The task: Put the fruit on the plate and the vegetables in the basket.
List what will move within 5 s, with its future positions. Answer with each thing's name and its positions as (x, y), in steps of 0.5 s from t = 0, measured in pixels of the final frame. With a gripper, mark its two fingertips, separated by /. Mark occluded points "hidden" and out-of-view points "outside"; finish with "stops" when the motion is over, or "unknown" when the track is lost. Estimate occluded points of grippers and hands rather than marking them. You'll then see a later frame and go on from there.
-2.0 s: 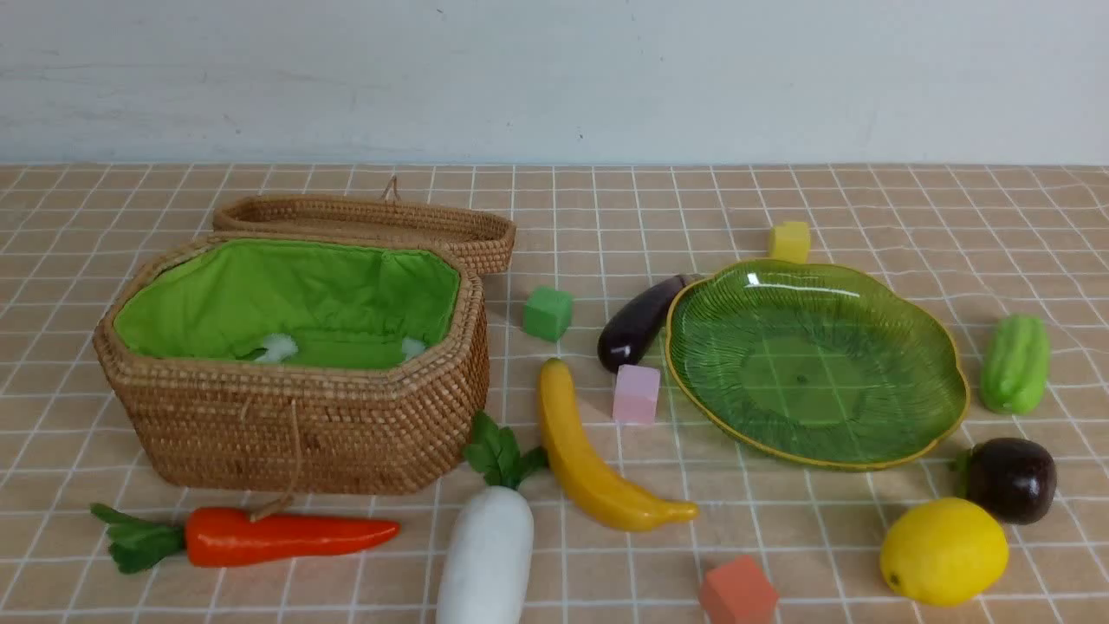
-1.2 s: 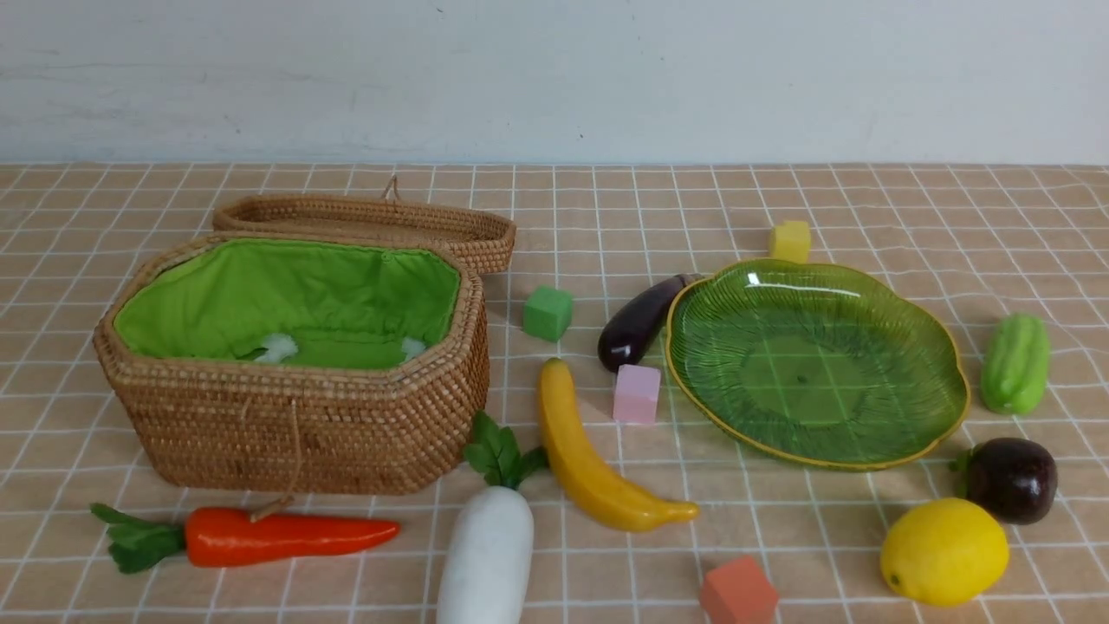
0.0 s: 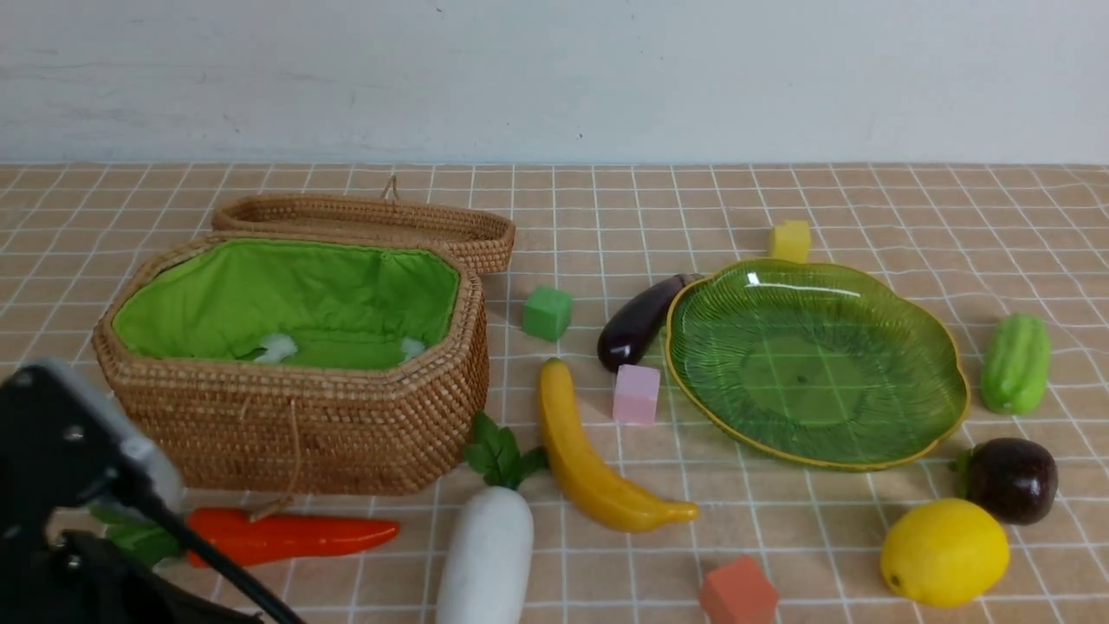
orange carrot: (253, 537) (253, 537) (248, 541) (225, 564) (218, 499) (244, 301) (299, 332) (326, 355) (326, 355) hidden (329, 352)
white radish: (487, 546) (487, 546) (487, 546) (487, 546) (487, 546) (487, 546) (487, 546) (487, 546) (487, 546) (482, 437) (291, 243)
robot's left gripper: outside (311, 576)/(323, 611) (325, 522)/(321, 600) (305, 576)/(302, 613) (332, 383)/(339, 424) (331, 222)/(340, 258) (312, 204)/(371, 282) (484, 536)/(544, 561) (454, 563)/(530, 599) (431, 442)/(503, 499) (258, 214)/(288, 293)

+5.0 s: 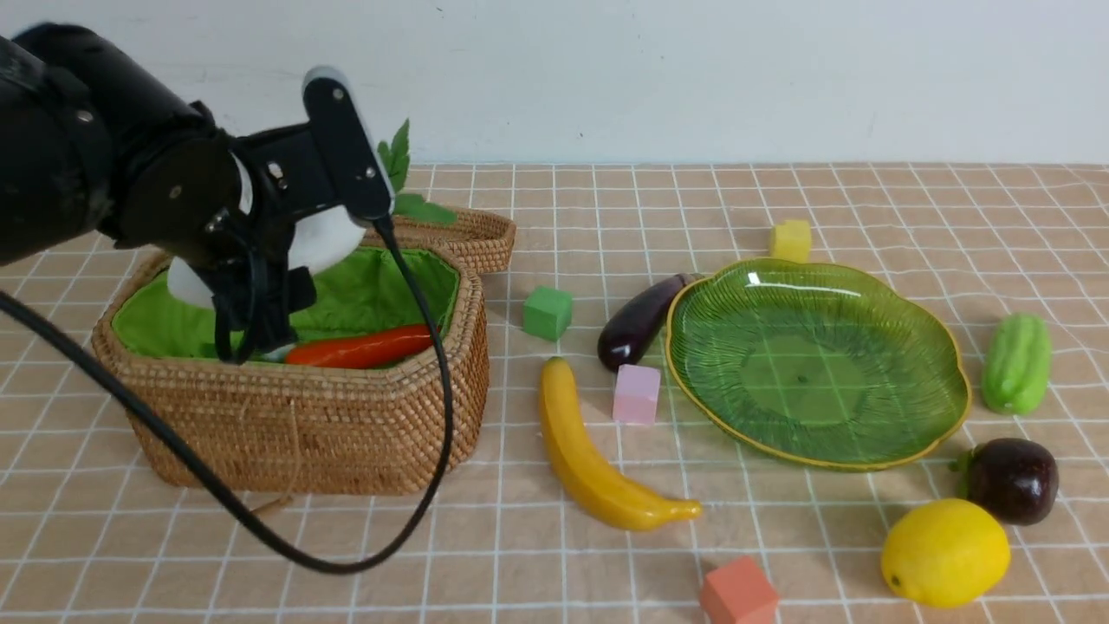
white radish: (291, 243) (247, 299) (211, 343) (211, 343) (211, 343) hidden (211, 343) stops
yellow banana: (596, 471) (596, 471) (620, 448) (739, 332) hidden (804, 354) (832, 385) stops
robot's left gripper: (258, 214)/(288, 293) (505, 328)/(523, 365) (629, 481)/(609, 553) (685, 425)/(685, 469) (852, 322)/(875, 372) (813, 213)/(872, 260) (516, 112)/(516, 112) (284, 435)/(284, 435) (153, 453)/(153, 453) (161, 536)/(161, 536) (172, 543)/(172, 543)
robot's right gripper: outside outside outside outside outside outside (1089, 605)/outside (1004, 526)/(1045, 521) (673, 341)/(708, 338) (546, 321)/(615, 330) (586, 314)/(653, 330)

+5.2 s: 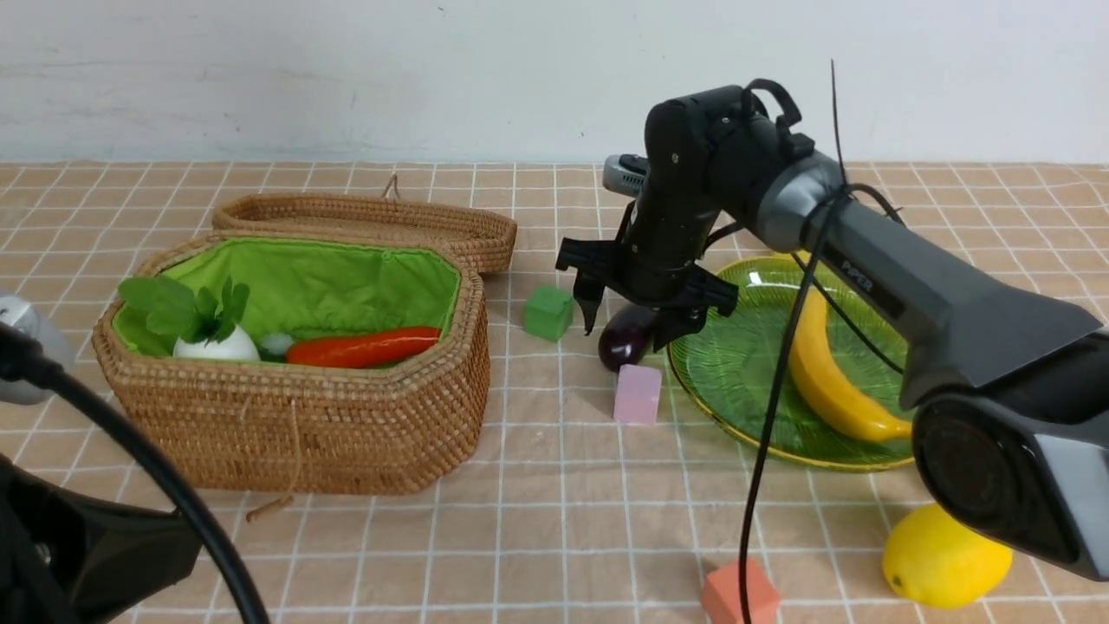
purple eggplant: (639, 322) (629, 320) (623, 319) (618, 306) (532, 255) (267, 261) (287, 327) (295, 354) stops
yellow lemon: (944, 551) (944, 551) (944, 551) (944, 551) (944, 551) (944, 551) (944, 551) (944, 551) (944, 551) (941, 562) (908, 486)
robot's left gripper: (177, 541)/(177, 542) (177, 543)/(177, 543) (177, 542)/(177, 542) (179, 539)/(179, 539) (71, 423)/(71, 424) outside outside outside (110, 435)/(113, 438) (128, 452)/(131, 455) (137, 442)/(142, 446)
robot's right gripper: (591, 322)/(656, 339) (582, 332)/(644, 349) (584, 334)/(636, 349) (589, 335)/(636, 346) (513, 251)/(572, 241) (315, 340)/(349, 285) (379, 301)/(433, 214) (810, 263)/(820, 260) (937, 513)/(1048, 563) (901, 517)/(989, 571) (876, 527)/(956, 565)

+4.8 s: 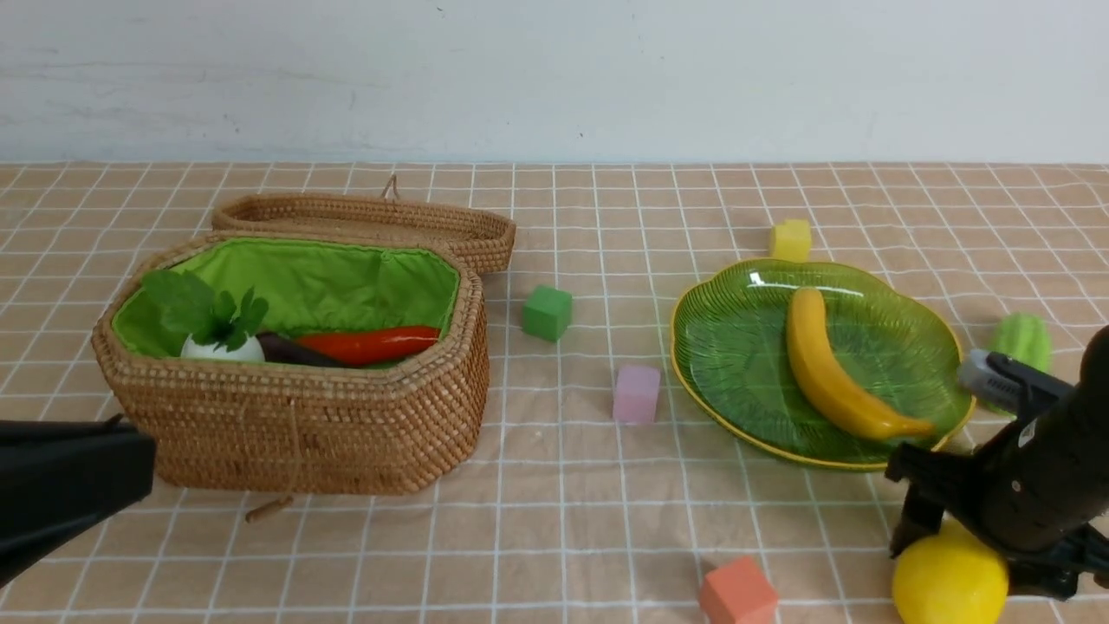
yellow banana: (834, 383) (834, 383) (834, 383) (828, 383) (828, 383) (824, 383) (820, 383) (813, 384) stops
yellow lemon: (950, 582) (846, 341) (747, 338) (745, 331) (738, 338) (736, 335) stops
dark purple mangosteen: hidden (1009, 480) (1009, 480) (1009, 480) (1010, 475) (971, 413) (932, 350) (880, 355) (863, 360) stops
green bitter gourd: (1015, 364) (1015, 364) (1015, 364) (1015, 364) (1015, 364) (1015, 364) (1015, 364) (1015, 364) (1021, 364) (1043, 371) (1054, 387)
robot's left gripper: (132, 456)/(136, 460) (171, 324)/(177, 328) (275, 360)/(281, 365) (275, 361)/(282, 366) (275, 360)/(282, 365) (275, 361)/(282, 366) (279, 348)/(286, 353) (287, 303)/(294, 308) (288, 282)/(295, 287) (284, 306)/(292, 311) (278, 334)/(286, 339)
robot's right gripper: (895, 543)/(975, 582) (783, 298)/(848, 305) (712, 299)/(780, 289) (1036, 449)/(1072, 455) (972, 474)/(1055, 478) (947, 475)/(1014, 476) (896, 359)/(965, 363) (883, 320)/(953, 329) (980, 320)/(1039, 348) (1002, 352)/(1070, 376) (1009, 371)/(1067, 388)

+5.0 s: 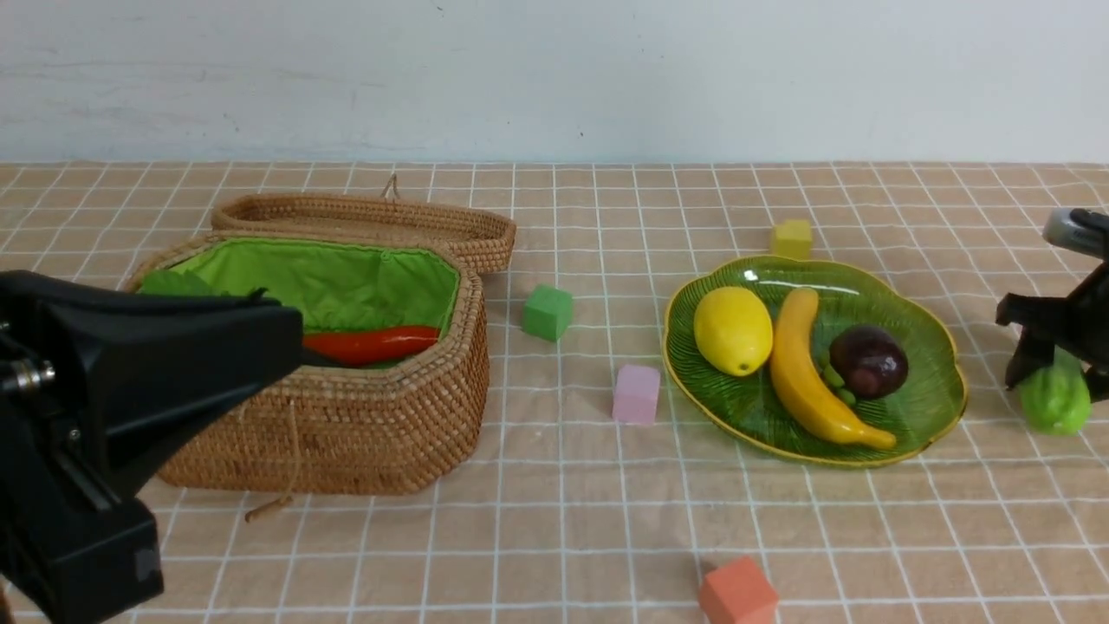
green bitter gourd: (1054, 387) (700, 351) (347, 315) (357, 334) stops
robot's left gripper: (278, 334)/(286, 339) (14, 263)/(24, 264) outside outside (41, 560)/(48, 565) (64, 591)/(73, 597) (47, 605)/(60, 611) (44, 607)/(58, 613) (44, 607)/(60, 614) (0, 592)/(0, 592) outside
robot's right gripper: (1009, 371)/(1067, 388) (627, 161)/(675, 149) (299, 264)/(360, 207) (607, 174)/(623, 165) (962, 512)/(965, 510) outside outside outside stops

